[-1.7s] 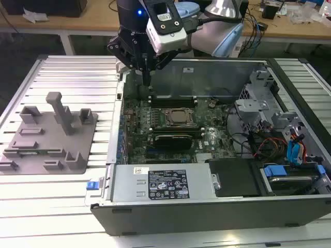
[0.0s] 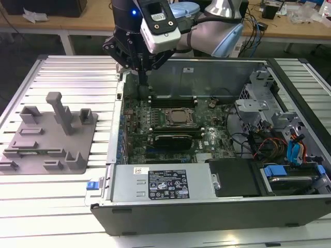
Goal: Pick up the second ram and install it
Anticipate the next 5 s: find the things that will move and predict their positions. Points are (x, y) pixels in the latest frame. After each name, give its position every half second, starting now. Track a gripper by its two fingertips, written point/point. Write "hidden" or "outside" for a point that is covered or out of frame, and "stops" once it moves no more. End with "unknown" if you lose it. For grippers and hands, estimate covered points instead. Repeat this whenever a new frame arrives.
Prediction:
gripper: (139, 92)/(139, 92) (135, 92)/(135, 92) (130, 92)/(130, 92) (126, 92)/(126, 92) (119, 92)/(119, 92) (112, 92)/(112, 92) (107, 92)/(107, 92) (101, 92)/(101, 92) (96, 92)/(96, 92) (88, 92)/(88, 92) (81, 92)/(81, 92)

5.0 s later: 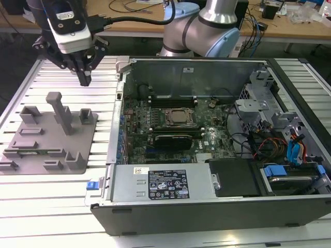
gripper: (81, 92)/(81, 92) (71, 92)/(71, 92) (63, 93)/(63, 93) (53, 93)/(53, 93) (44, 93)/(44, 93) (36, 93)/(36, 93) (27, 93)/(27, 93) (17, 93)/(17, 93) (14, 98)/(14, 98) (11, 102)/(11, 102) (9, 107)/(9, 107)

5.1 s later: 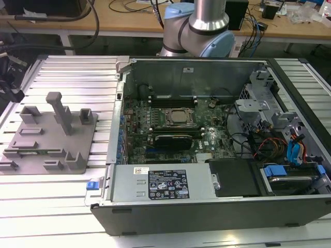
gripper: (8, 108)/(8, 108) (7, 113)/(7, 113) (7, 117)/(7, 117) (6, 121)/(6, 121) (6, 125)/(6, 125) stops

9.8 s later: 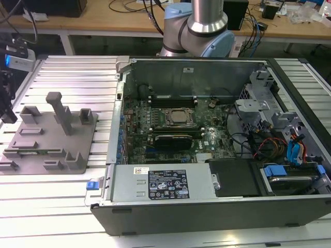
gripper: (0, 130)/(0, 130) (2, 132)/(2, 132) (2, 133)/(2, 133) (5, 136)/(5, 136) (7, 139)/(7, 139) (8, 144)/(8, 144) (9, 147)/(9, 147) (11, 151)/(11, 151) (13, 154)/(13, 154) (13, 154)/(13, 155) (16, 150)/(10, 160)

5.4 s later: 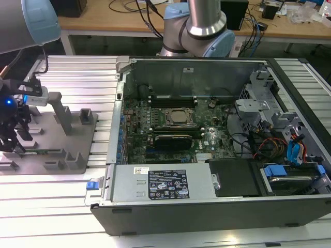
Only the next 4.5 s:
gripper: (17, 149)/(11, 161) (18, 151)/(12, 163) (18, 152)/(13, 164) (19, 154)/(14, 165) (19, 156)/(15, 166) (18, 159)/(16, 163) stops

